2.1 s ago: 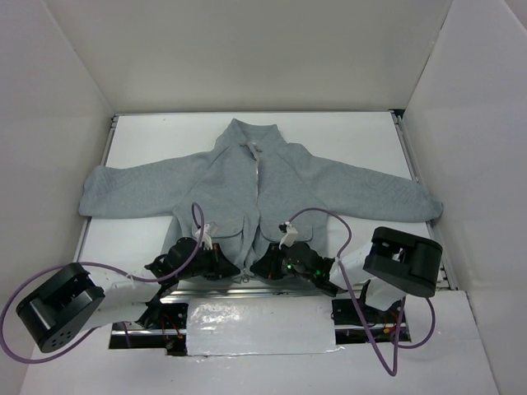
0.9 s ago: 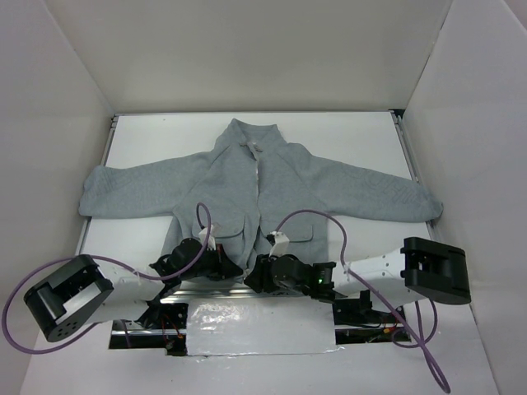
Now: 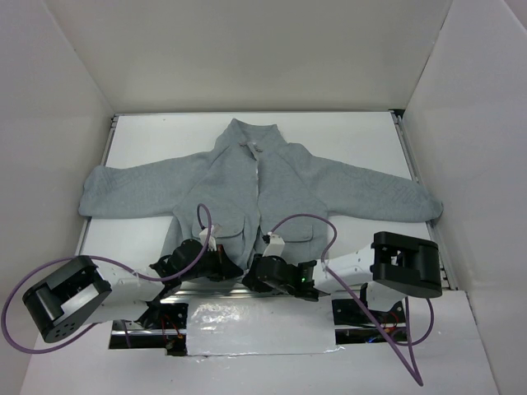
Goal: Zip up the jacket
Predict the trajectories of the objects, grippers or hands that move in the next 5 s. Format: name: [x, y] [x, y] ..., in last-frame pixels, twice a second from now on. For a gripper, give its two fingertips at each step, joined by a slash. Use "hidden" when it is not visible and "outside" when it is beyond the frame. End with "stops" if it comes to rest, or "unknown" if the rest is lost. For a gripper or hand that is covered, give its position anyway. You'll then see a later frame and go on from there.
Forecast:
robot's right gripper: [244, 280]/[247, 280] [247, 280]/[247, 280] [243, 281]/[243, 281] [241, 275]/[241, 275] [249, 274]/[249, 274] [247, 268]/[247, 268] [249, 271]/[249, 271] [256, 260]/[256, 260] [257, 233]/[257, 233] [247, 208]/[247, 208] [252, 205]/[252, 205]

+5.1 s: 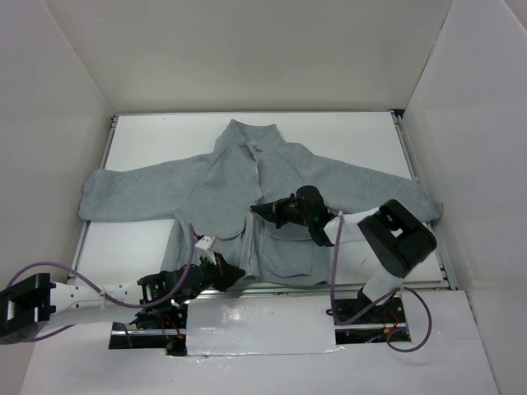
robot's left gripper: [244, 272]/[244, 272] [239, 280]/[239, 280] [241, 277]/[241, 277] [240, 275]/[240, 275] [224, 288]/[242, 295] [205, 257]/[230, 259] [211, 250]/[233, 248] [206, 226]/[227, 219] [210, 216]/[210, 216] [194, 205]/[194, 205] [209, 208]/[222, 204]
robot's right gripper: [252, 206]/[252, 206] [232, 217]/[232, 217] [253, 205]/[253, 205] [251, 206]/[251, 206] [243, 220]/[243, 220] [242, 194]/[238, 217] [247, 174]/[269, 183] [268, 194]/[291, 197] [283, 201]/[283, 201] [295, 211]/[311, 216] [265, 194]/[279, 194]

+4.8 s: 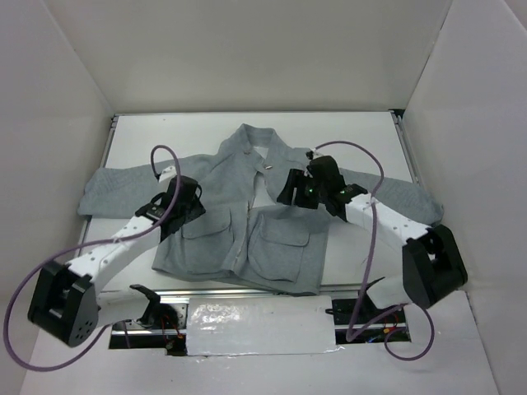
robot's left gripper: [191, 210]/[201, 205] [240, 227]/[255, 227] [230, 236]/[246, 236] [234, 234]/[234, 234] [222, 242]/[222, 242] [226, 245]/[226, 245] [228, 247]/[228, 247] stops
robot's right gripper: [278, 200]/[293, 203] [256, 197]/[269, 196] [257, 196]/[270, 193] [252, 200]/[263, 196] [241, 219]/[248, 214] [236, 220]/[242, 216] [237, 228]/[240, 228] [240, 222]/[241, 223] [236, 220]/[239, 221] [234, 223]/[237, 224] [234, 225]/[234, 225]

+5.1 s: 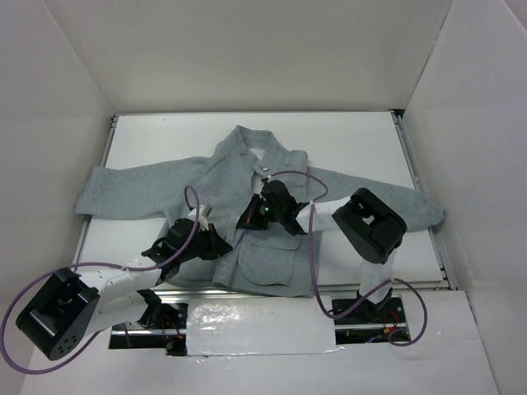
robot's left gripper: [231, 246]/[231, 246] [229, 246]/[229, 246] [233, 241]/[233, 241] [227, 236]/[227, 236] [224, 255]/[224, 255] [225, 253]/[225, 253] [227, 250]/[227, 250] [227, 249]/[227, 249] [224, 250]/[224, 250] [220, 249]/[220, 249] [215, 255]/[215, 255]
robot's right gripper: [234, 225]/[234, 225] [244, 230]/[244, 230] [246, 216]/[246, 216] [241, 211]/[241, 211] [281, 180]/[281, 180] [244, 236]/[252, 231] [235, 246]/[246, 238] [238, 238]/[242, 236] [235, 243]/[235, 243] [226, 241]/[226, 241] [246, 204]/[246, 204]

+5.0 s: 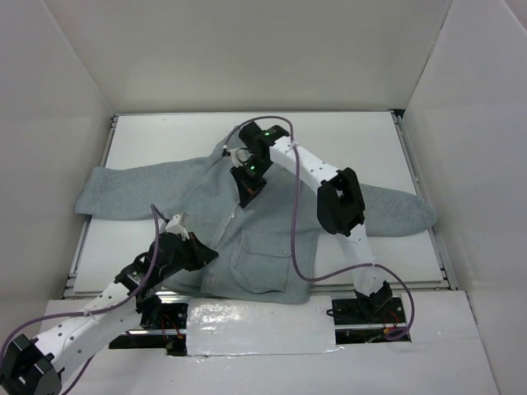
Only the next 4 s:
robot's left gripper: [216, 254]/[216, 254] [214, 256]/[214, 256] [207, 242]/[207, 242] [200, 241]/[200, 241] [200, 240]/[200, 240] [209, 252]/[209, 252] [201, 249]/[223, 241] [167, 184]/[195, 174] [84, 206]/[116, 188]
robot's right gripper: [243, 207]/[243, 207] [262, 185]/[262, 185] [275, 155]/[275, 155] [275, 127]/[275, 127] [282, 133]/[282, 133] [302, 122]/[307, 122] [280, 146]/[301, 149] [305, 145]/[332, 145] [391, 210]/[417, 212]

